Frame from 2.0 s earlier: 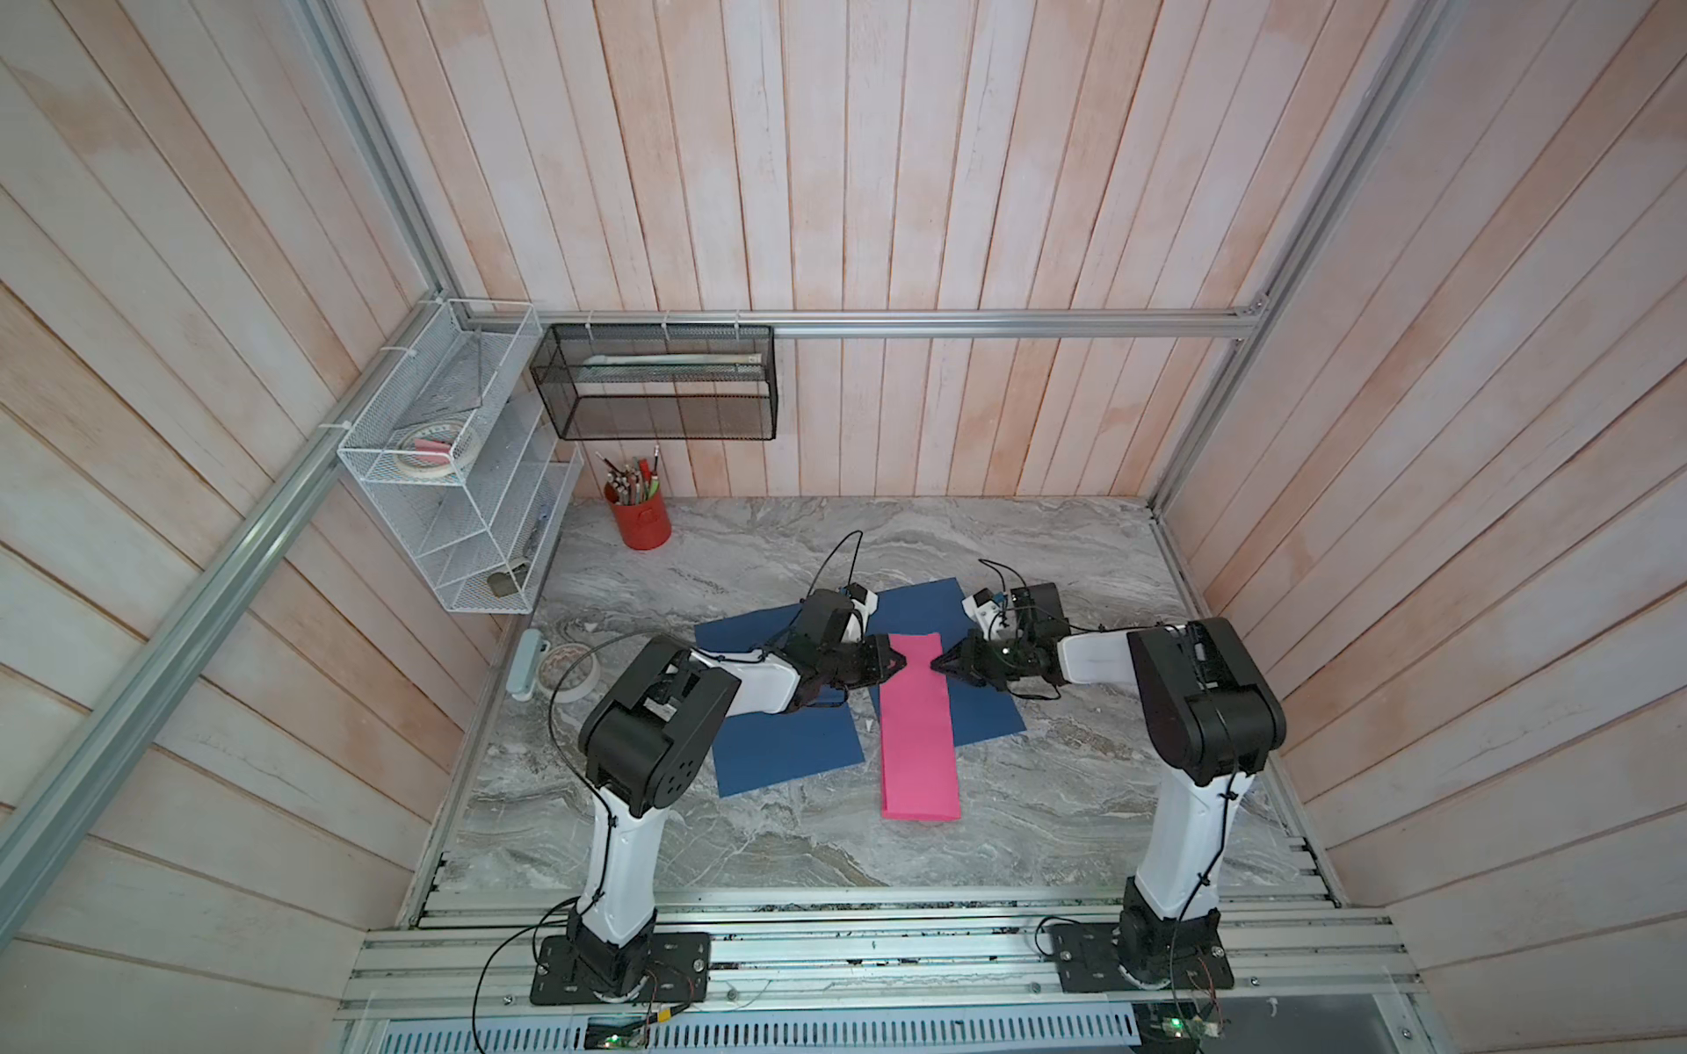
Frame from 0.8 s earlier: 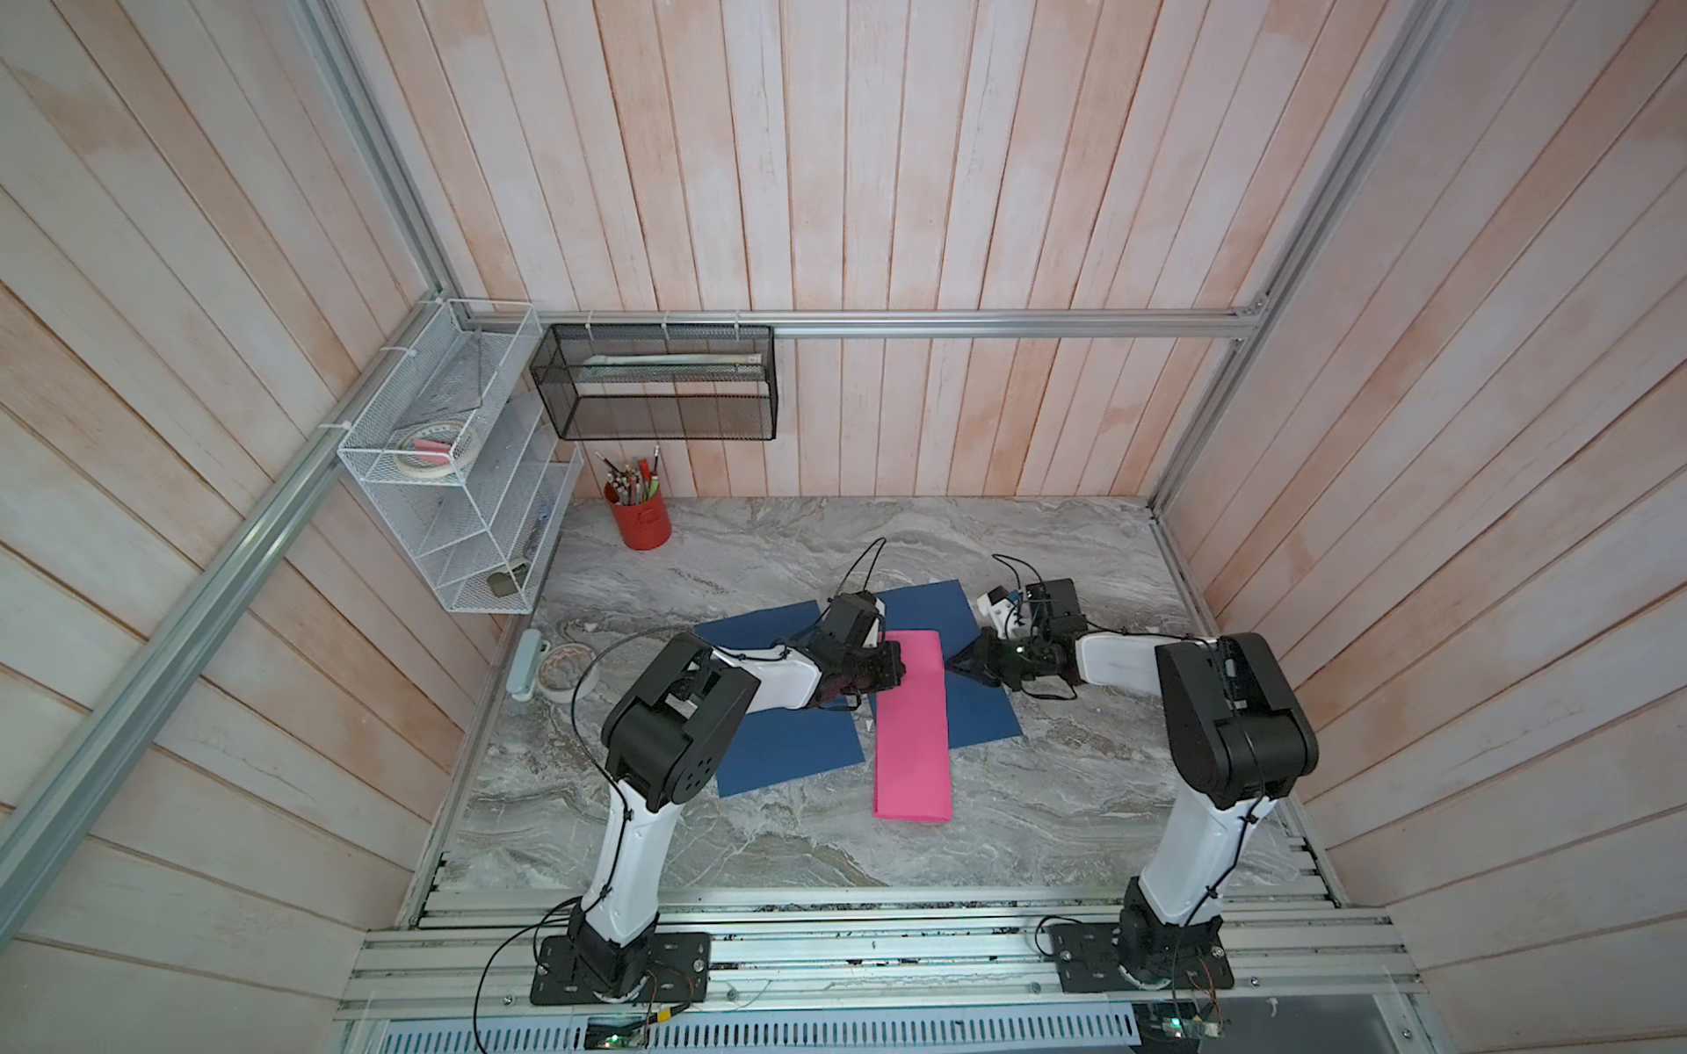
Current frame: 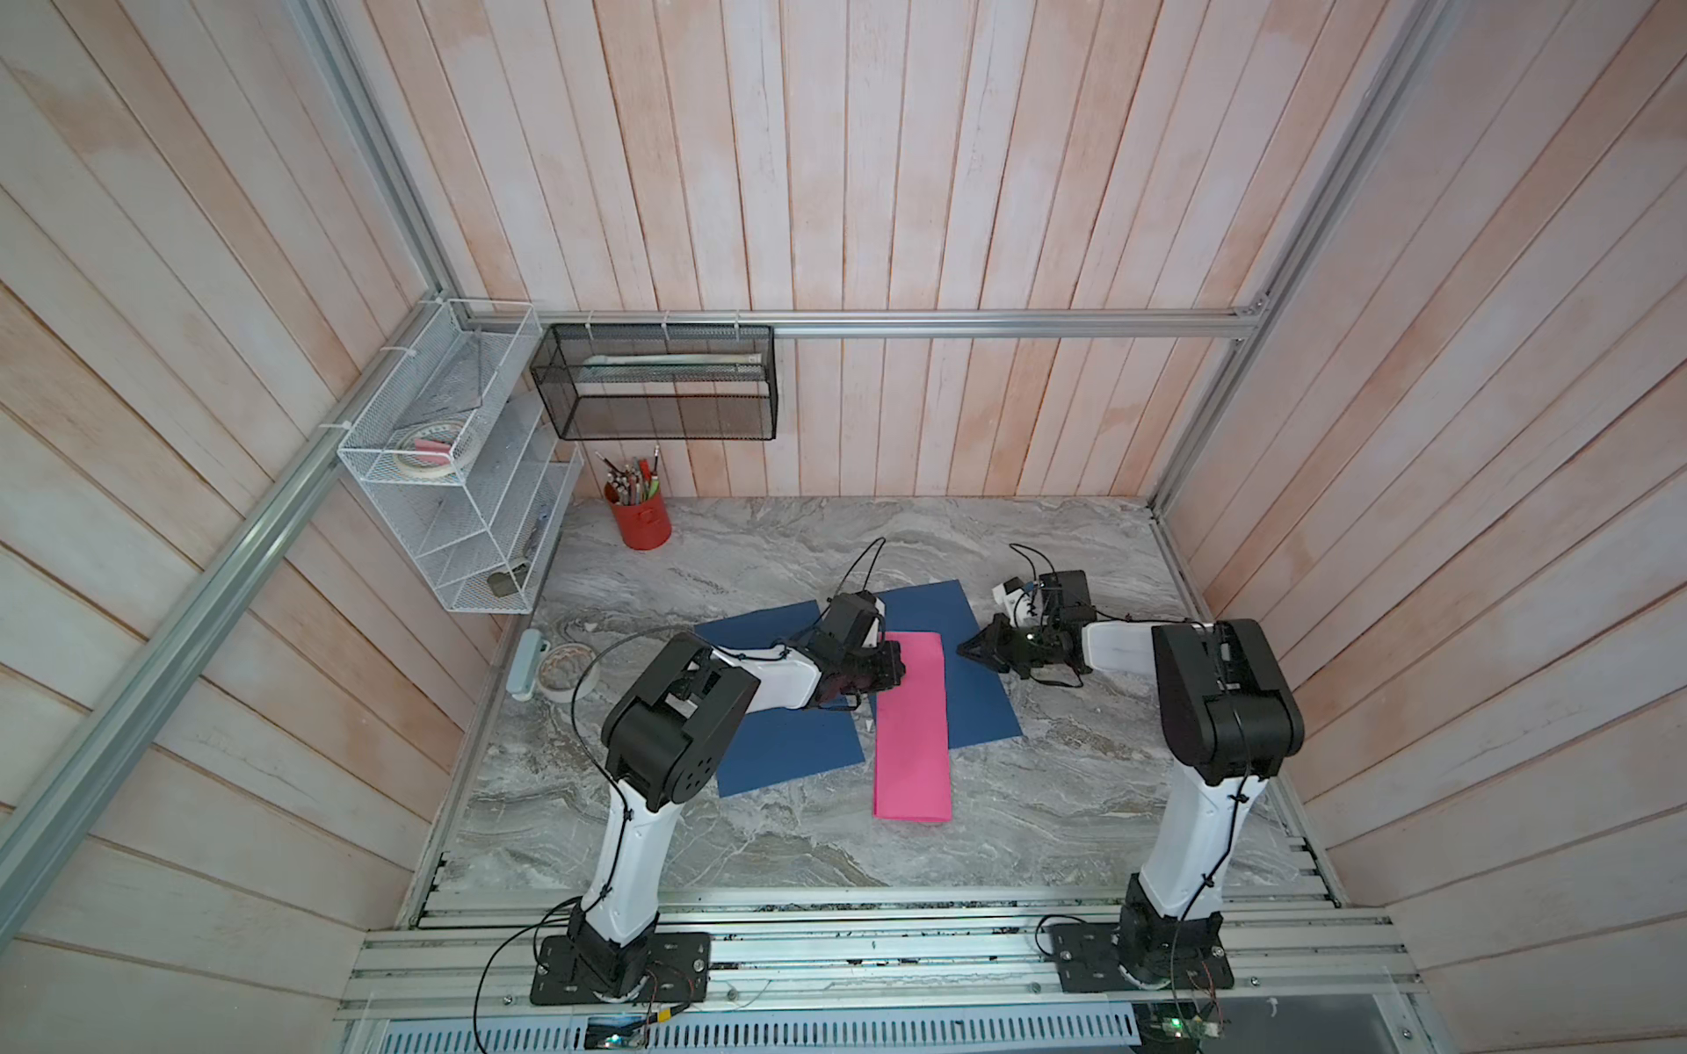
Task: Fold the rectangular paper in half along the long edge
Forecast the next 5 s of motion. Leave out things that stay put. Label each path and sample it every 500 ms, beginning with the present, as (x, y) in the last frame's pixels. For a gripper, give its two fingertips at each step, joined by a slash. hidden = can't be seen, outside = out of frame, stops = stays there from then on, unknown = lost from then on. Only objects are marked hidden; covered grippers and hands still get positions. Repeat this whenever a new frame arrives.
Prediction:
folded pink paper: (912, 725) (912, 725) (909, 725) (894, 725) (887, 723) (903, 699) (933, 661) (1032, 655) (1067, 653) stops
blue paper sheet: (946, 664) (946, 664) (946, 664) (937, 673) (936, 682) (937, 677) (936, 664) (936, 664) (936, 664) (932, 664) (912, 687)
robot's left gripper: (903, 671)/(903, 671) (903, 671)/(903, 671) (903, 671)/(903, 671) (903, 671)/(903, 671) (906, 675)/(907, 675) (868, 675)/(868, 674) (869, 664)/(869, 664) (873, 664)/(873, 663) (874, 656)/(874, 656) (869, 673)/(870, 673) (817, 687)/(817, 687)
robot's right gripper: (956, 650)/(956, 650) (939, 644)/(939, 644) (958, 646)/(958, 646) (935, 678)/(942, 685) (927, 708)/(927, 709) (927, 672)/(927, 672) (976, 647)/(976, 647) (1094, 644)/(1094, 644) (1114, 640)/(1124, 650) (921, 683)/(927, 685) (891, 697)/(896, 698)

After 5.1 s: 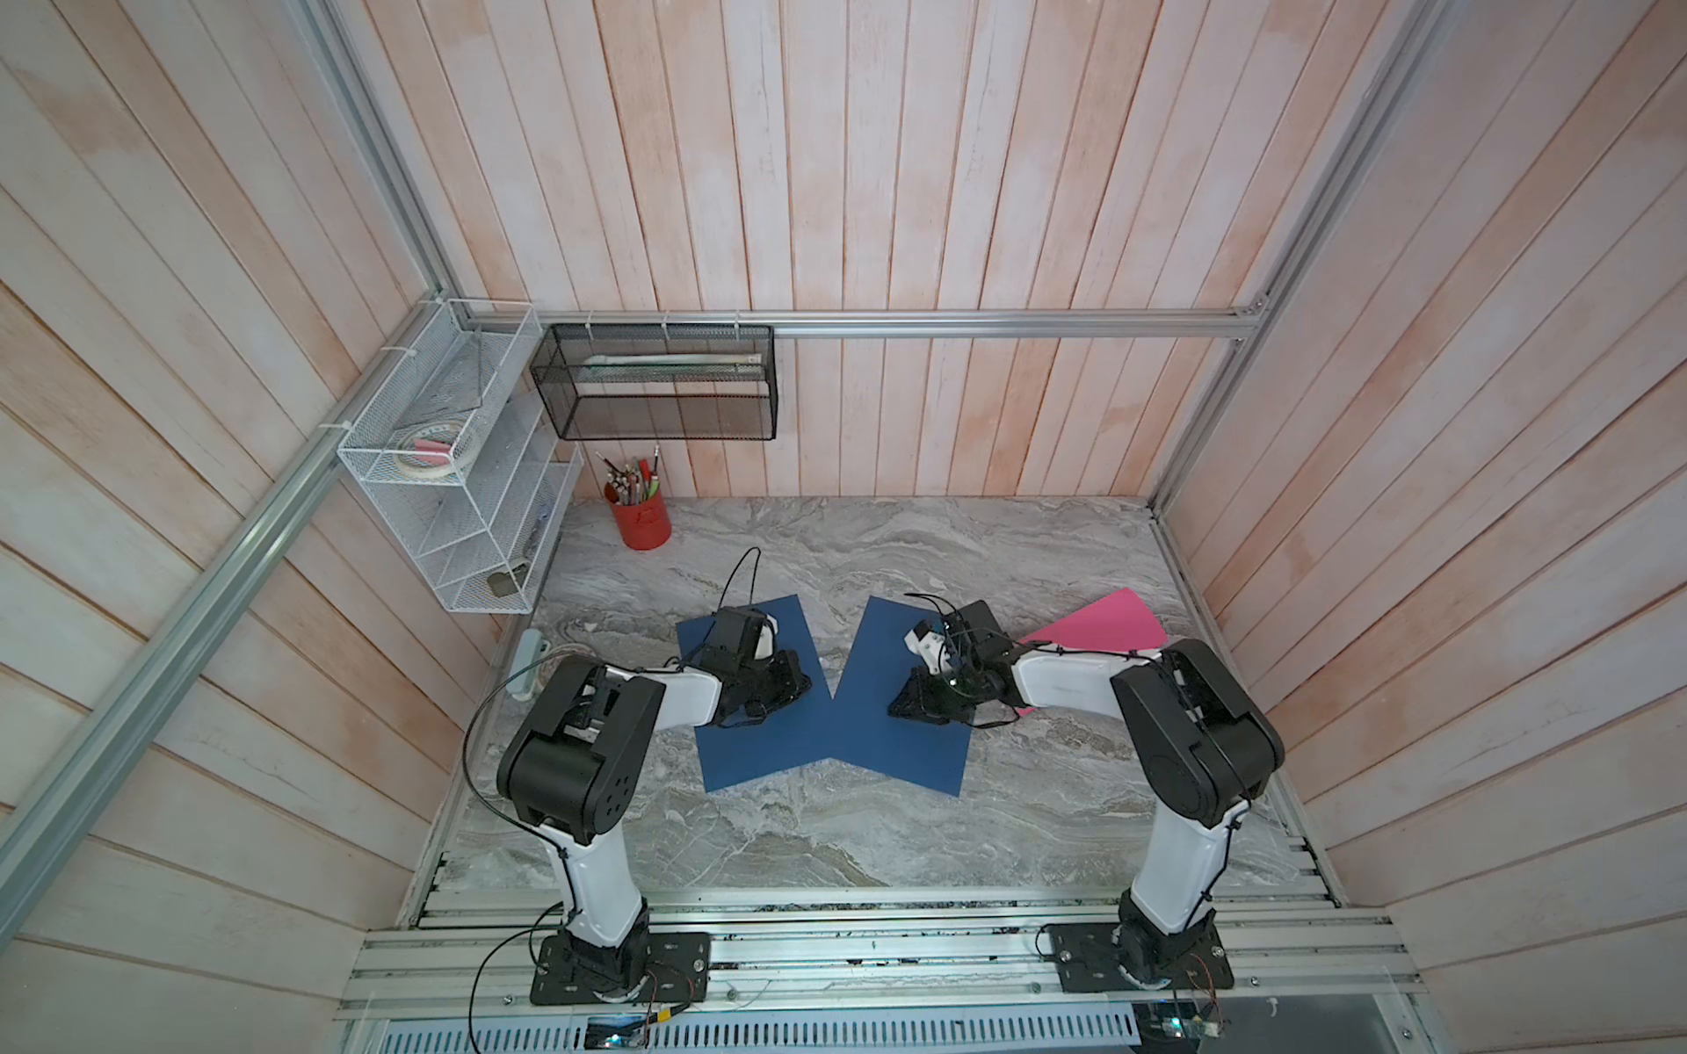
blue paper sheet: (907, 693) (910, 739) stops
robot's left gripper: (810, 684)/(810, 684) (805, 679)/(805, 679) (895, 693)/(895, 693) (920, 716)/(921, 716) stops
robot's right gripper: (889, 713)/(895, 714) (895, 767)/(902, 769) (962, 706)/(973, 713) (984, 739)/(1000, 751) (963, 730)/(979, 741) (948, 726)/(963, 736) (939, 718)/(951, 728) (951, 697)/(963, 708) (990, 737)/(1004, 749) (954, 743)/(967, 754) (923, 711)/(934, 723)

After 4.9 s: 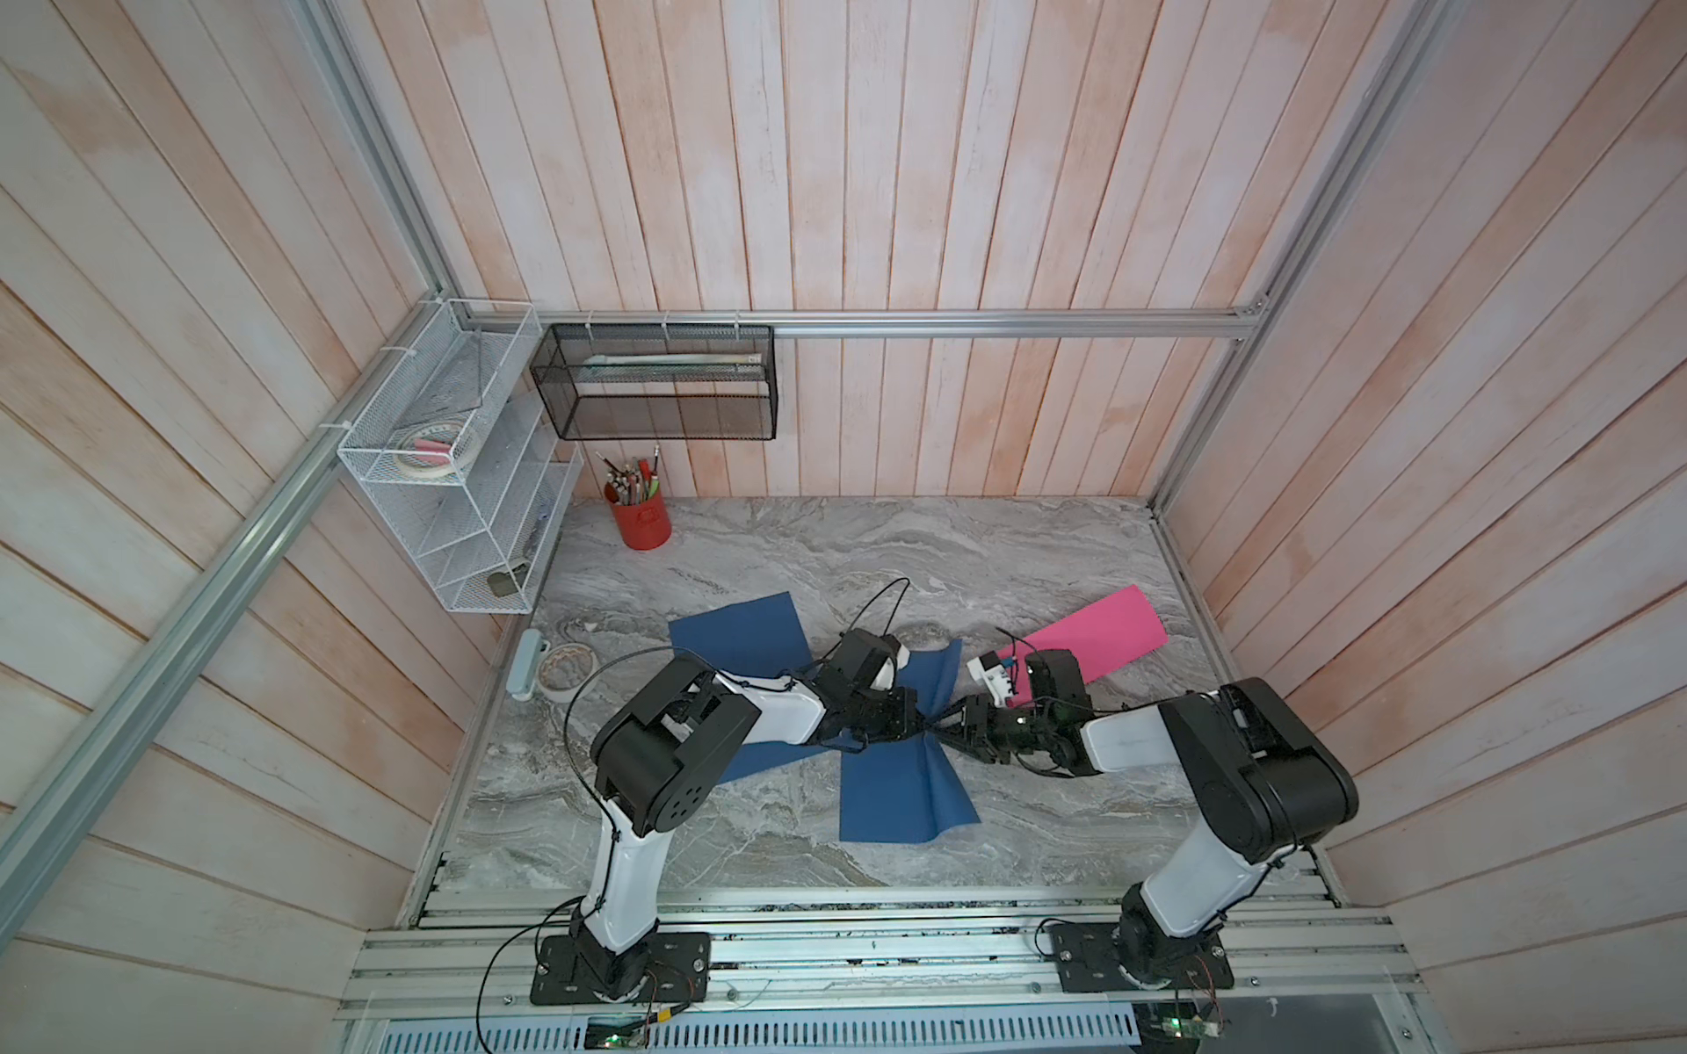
robot's left gripper: (926, 727)/(926, 727) (924, 729)/(924, 729) (923, 728)/(923, 728) (924, 729)/(924, 729) (924, 728)/(924, 728) (914, 724)/(914, 724) (871, 677)/(871, 677) (870, 743)/(870, 743) stops
robot's right gripper: (926, 724)/(937, 735) (937, 692)/(949, 702) (958, 751)/(968, 762) (963, 724)/(972, 732) (967, 725)/(969, 726) (969, 724)/(969, 724) (972, 701)/(972, 701) (976, 699)/(976, 699) (976, 700)/(976, 700) (969, 694)/(969, 694) (918, 692)/(918, 692)

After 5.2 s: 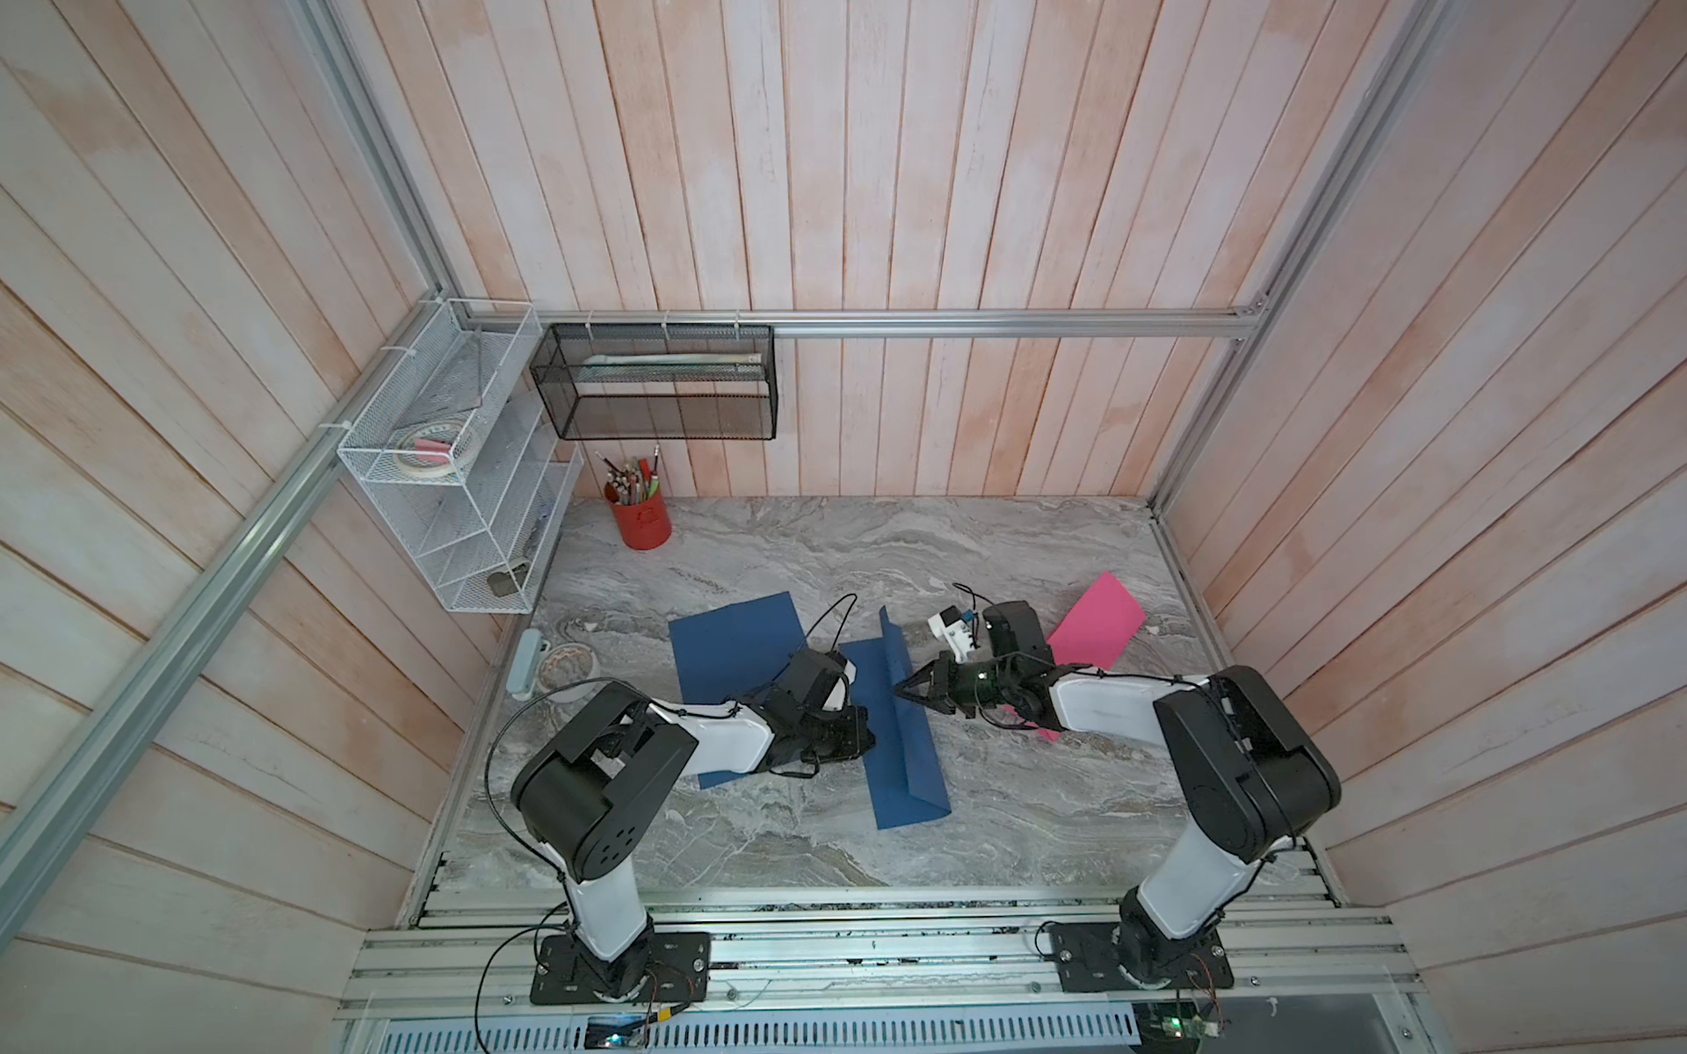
robot's left gripper: (874, 743)/(874, 743) (874, 743)/(874, 743) (874, 743)/(874, 743) (875, 744)/(875, 744) (876, 743)/(876, 743) (850, 706)/(850, 706) (842, 731)/(842, 731) stops
robot's right gripper: (895, 690)/(895, 690) (886, 704)/(886, 705) (882, 714)/(882, 714) (880, 719)/(880, 719) (870, 716)/(878, 719) stops

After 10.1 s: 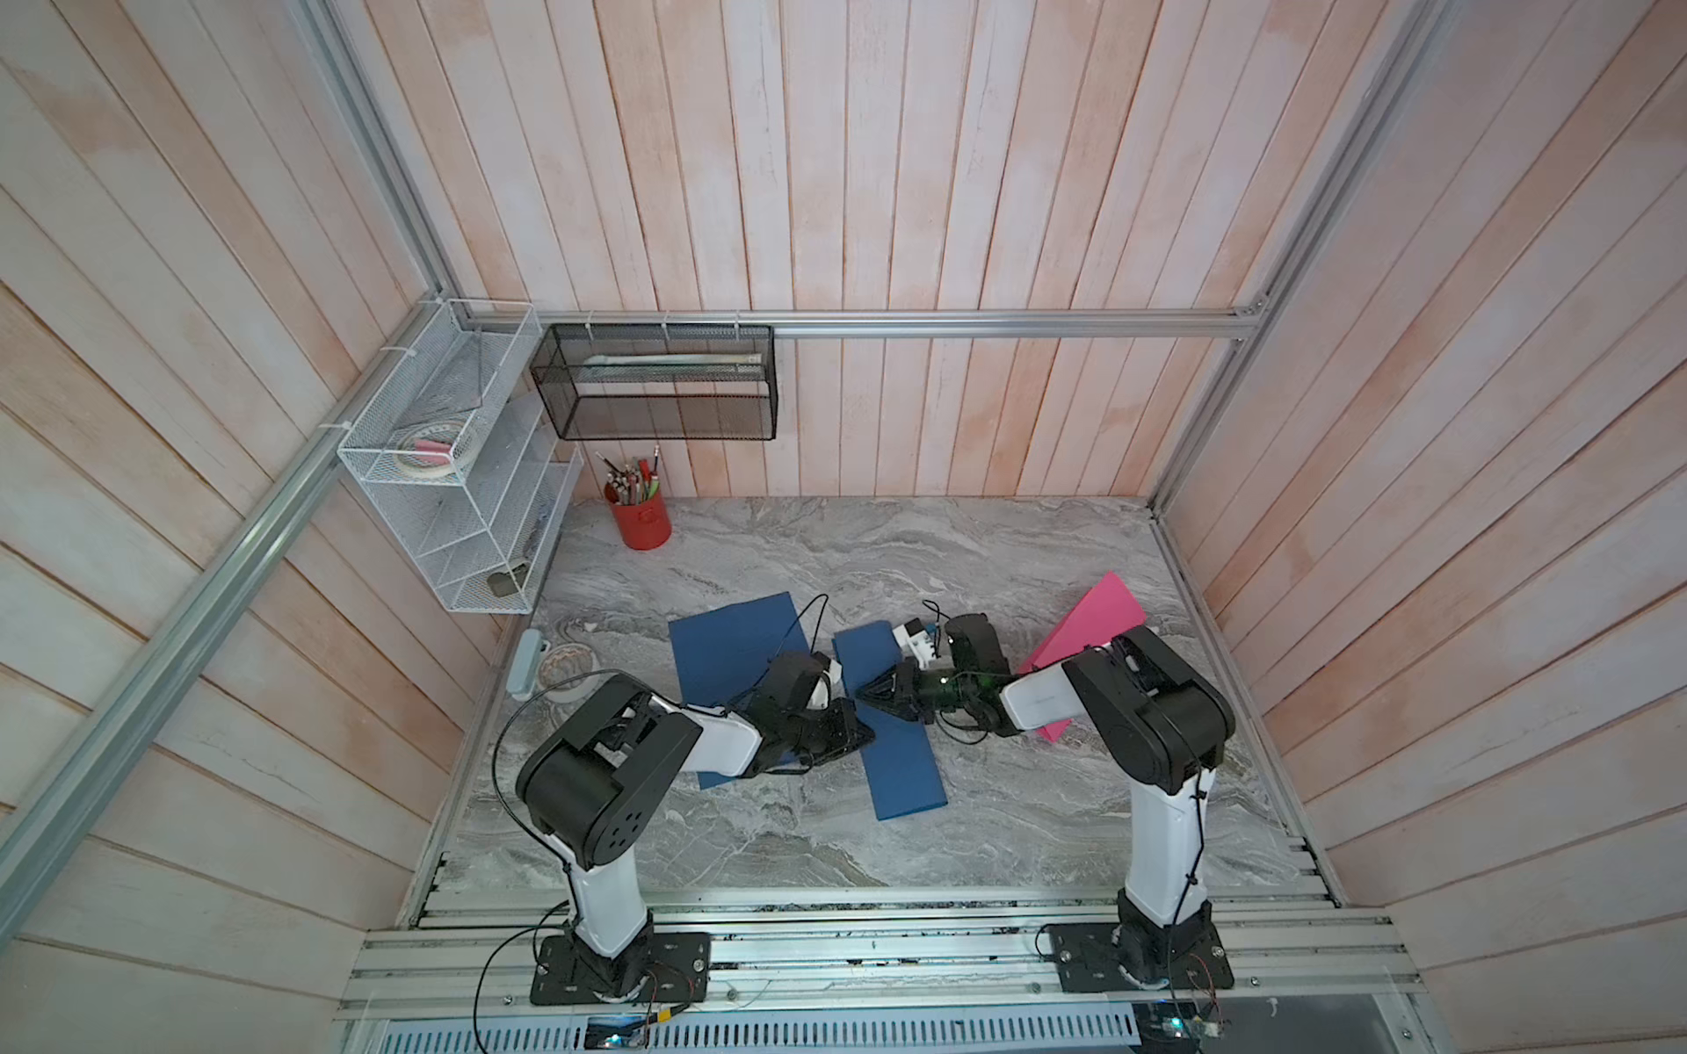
robot's right gripper: (857, 694)/(861, 699) (856, 693)/(860, 698) (864, 686)/(868, 691) (883, 674)/(884, 675) (900, 699)/(900, 699) (919, 695)/(919, 695) (922, 690)/(922, 690) (927, 711)/(927, 711) (937, 721)/(937, 721) (926, 738)/(926, 738) (955, 745)/(955, 745)

